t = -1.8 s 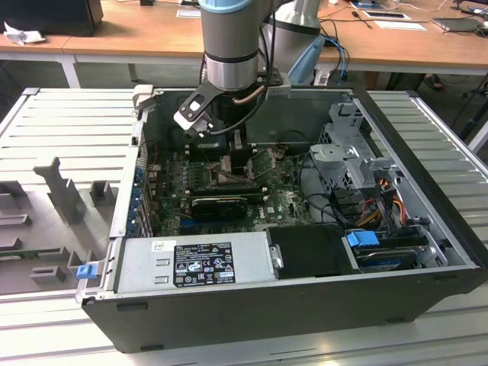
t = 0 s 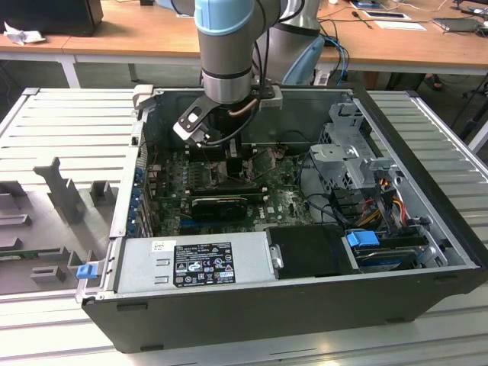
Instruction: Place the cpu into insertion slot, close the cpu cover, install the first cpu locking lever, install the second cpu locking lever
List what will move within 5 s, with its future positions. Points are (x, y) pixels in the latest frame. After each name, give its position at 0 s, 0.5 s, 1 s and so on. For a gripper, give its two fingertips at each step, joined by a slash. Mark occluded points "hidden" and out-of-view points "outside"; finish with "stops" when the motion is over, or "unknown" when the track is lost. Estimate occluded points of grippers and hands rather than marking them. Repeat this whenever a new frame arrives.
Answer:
gripper: (234, 180)/(231, 165) (233, 182)/(231, 167) (233, 183)/(231, 167) (233, 183)/(231, 167) (234, 184)/(231, 164) (234, 181)/(231, 162) (233, 172)/(232, 168) (232, 168)/(232, 168) (233, 167)/(233, 167) (236, 167)/(236, 167) (238, 167)/(238, 167)

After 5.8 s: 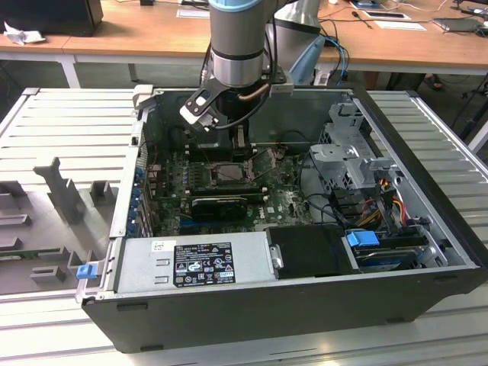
gripper: (238, 162)/(238, 162) (238, 162)/(238, 162) (238, 162)/(238, 162) (238, 162)/(238, 161) (238, 161)/(238, 161) (241, 160)/(241, 160) (242, 160)/(242, 160) (243, 158)/(243, 157) (245, 157)/(245, 157) (246, 156)/(246, 155) (247, 154)/(247, 154)

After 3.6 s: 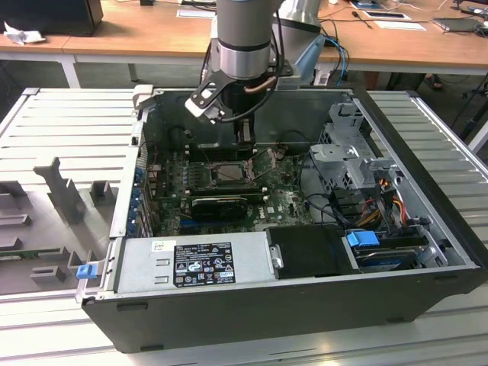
gripper: (243, 157)/(243, 157) (246, 157)/(246, 157) (246, 155)/(246, 155) (248, 154)/(248, 154) (250, 153)/(250, 153) (252, 151)/(252, 151) (253, 149)/(253, 148) (255, 148)/(255, 148) stops

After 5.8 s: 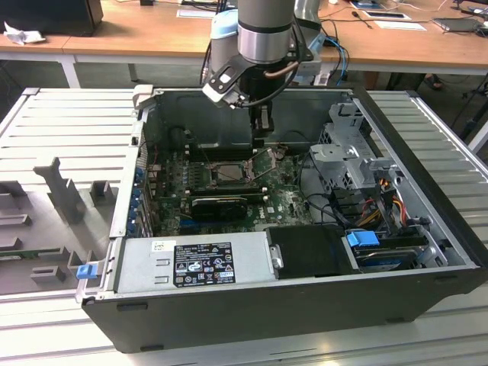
gripper: (258, 147)/(258, 147) (258, 147)/(258, 147) (259, 147)/(259, 147) (262, 147)/(262, 146) (267, 146)/(267, 146) (271, 146)/(271, 146) (275, 147)/(275, 147) (276, 152)/(275, 151) (283, 155)/(283, 154) (283, 159)/(283, 159) (279, 159)/(279, 159)

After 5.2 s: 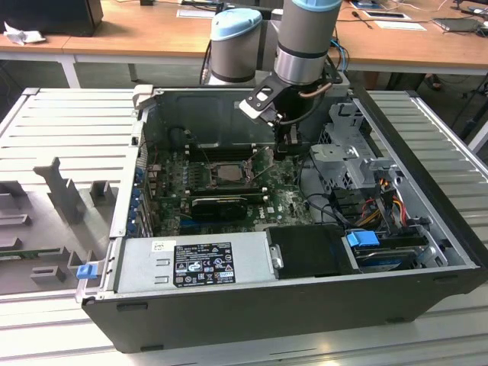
gripper: (279, 159)/(279, 159) (277, 159)/(277, 159) (274, 159)/(274, 159) (273, 159)/(273, 159) (271, 159)/(271, 159) (270, 159)/(270, 159) (269, 159)/(269, 159) stops

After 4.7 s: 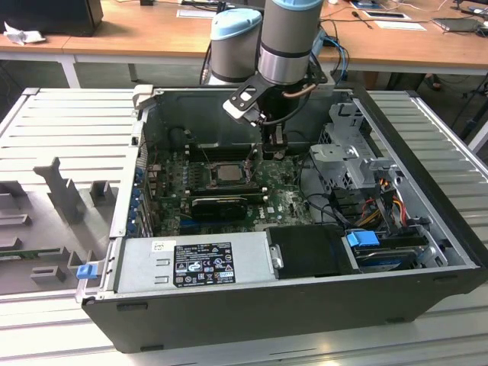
metal CPU socket cover: (253, 159) (251, 159) (249, 159) (247, 159) (244, 159) (242, 161) (239, 164) (235, 167) (232, 170) stops
gripper: (267, 160)/(267, 159) (265, 160)/(265, 159) (263, 160)/(263, 159) (258, 160)/(258, 160) (254, 160)/(254, 160) (249, 163)/(249, 163) (242, 166)/(242, 166) (237, 166)/(237, 166) (234, 166)/(234, 166) stops

